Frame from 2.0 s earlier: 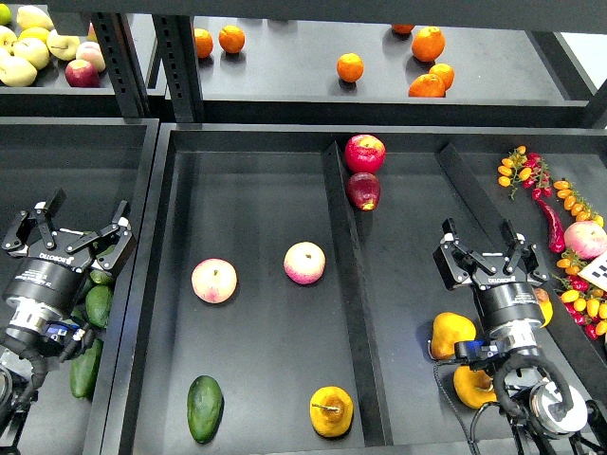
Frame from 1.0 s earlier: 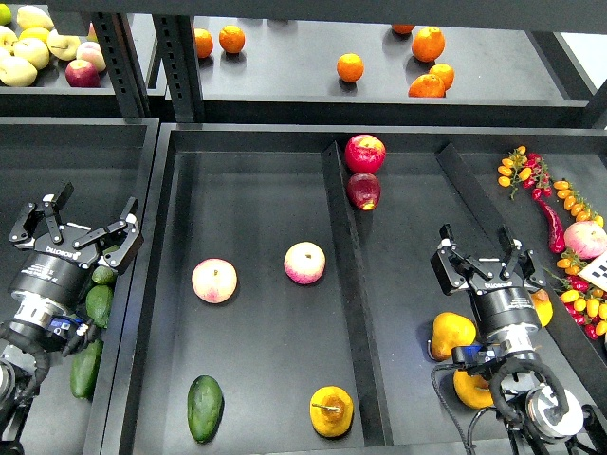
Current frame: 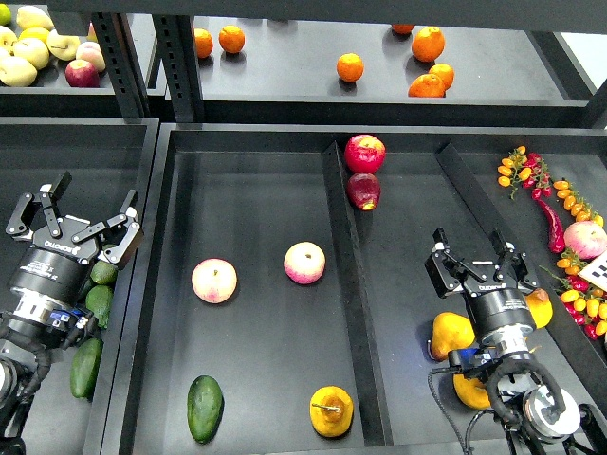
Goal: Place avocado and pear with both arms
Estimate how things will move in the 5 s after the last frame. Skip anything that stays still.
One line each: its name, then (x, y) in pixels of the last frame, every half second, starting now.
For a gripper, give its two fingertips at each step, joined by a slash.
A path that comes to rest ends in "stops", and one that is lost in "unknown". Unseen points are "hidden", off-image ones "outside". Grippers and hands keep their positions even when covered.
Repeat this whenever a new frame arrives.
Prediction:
left gripper: (67, 173)/(134, 191) (127, 146)/(189, 193) (158, 204)/(181, 269) (184, 224)/(174, 286) (237, 256)/(192, 293) (241, 345)/(186, 356) (210, 376)/(153, 377) (218, 394)/(159, 389) (214, 388)/(155, 381) (215, 393)/(157, 384) (217, 402)/(159, 393)
right gripper: (439, 229)/(497, 229) (435, 230)/(492, 230) (438, 220)/(496, 219) (431, 208)/(488, 206) (426, 211)/(482, 210) (425, 213)/(481, 212) (424, 212)/(480, 211) (422, 205)/(480, 202) (420, 200)/(478, 196) stops

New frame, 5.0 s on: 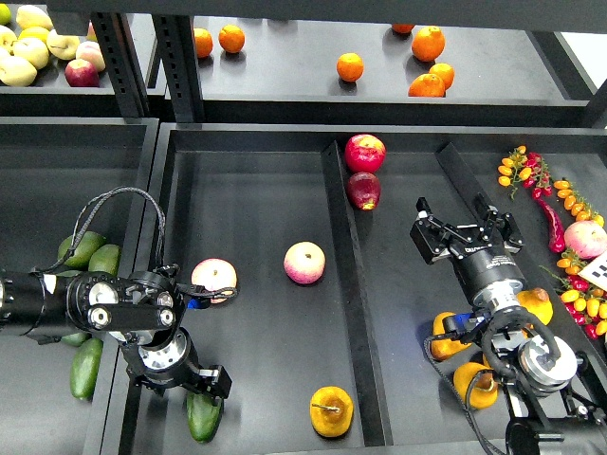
green avocado: (204, 409) (204, 409) (206, 409) (212, 407) (217, 383) (204, 330) (114, 276) (77, 297) (41, 318) (65, 320) (77, 318)
left gripper: (217, 402)/(159, 393) (226, 413)/(168, 407) (233, 421)/(181, 414) (235, 418)/(193, 414) (238, 393)/(205, 392) (224, 338)/(192, 339) (138, 277)/(107, 287) (101, 299)/(70, 310) (65, 322)/(32, 334) (85, 322)/(49, 335) (99, 295)/(45, 318)

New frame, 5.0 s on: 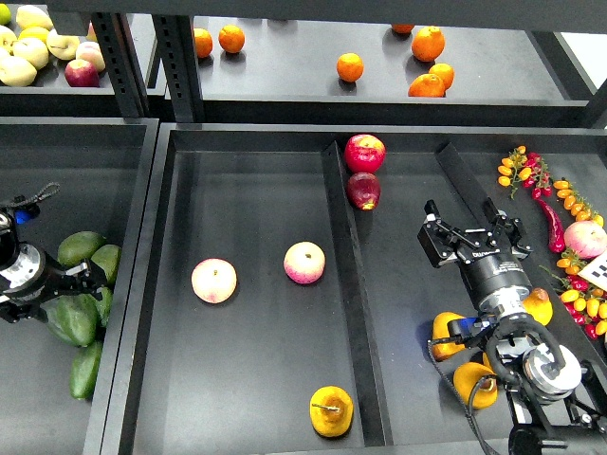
left gripper: (100, 297)/(46, 319) (55, 156)/(41, 210) (58, 139)/(76, 198) (38, 161)/(92, 191) (61, 199)/(117, 209) (61, 212)/(119, 222) (77, 236)/(133, 249) (80, 241)/(136, 256) (95, 250)/(149, 266) (102, 252)/(154, 269) (102, 252)/(155, 269)
right gripper: (431, 201)/(487, 198) (424, 218)/(481, 215) (423, 226)/(479, 222) (415, 242)/(469, 238) (392, 260)/(442, 235) (367, 274)/(407, 231) (344, 376)/(337, 312) (350, 423)/(337, 357) (357, 438)/(344, 374) (348, 450)/(338, 387) (343, 446)/(333, 389)

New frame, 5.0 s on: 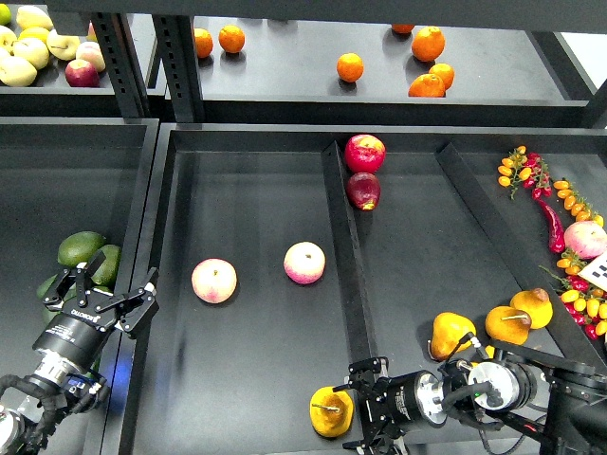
yellow pear: (331, 411) (330, 413) (354, 388) (387, 356) (420, 325) (430, 362) (435, 383) stops
left gripper: (102, 252)/(155, 269) (101, 258)/(154, 274) (102, 258)/(155, 275) (103, 259)/(156, 276) (104, 260)/(157, 277) (106, 260)/(159, 278) (107, 261)/(159, 279) (106, 263)/(159, 280) (105, 264)/(158, 282) (106, 264)/(159, 281) (108, 258)/(161, 276)
right gripper: (342, 446)/(333, 389) (332, 436)/(327, 396) (354, 407)/(351, 374) (387, 373)/(386, 342) (419, 343)/(420, 312) (429, 379)/(430, 350) (435, 402)/(435, 372) (427, 357)/(435, 315) (417, 305)/(434, 250) (348, 210)/(389, 165) (325, 236)/(368, 201)

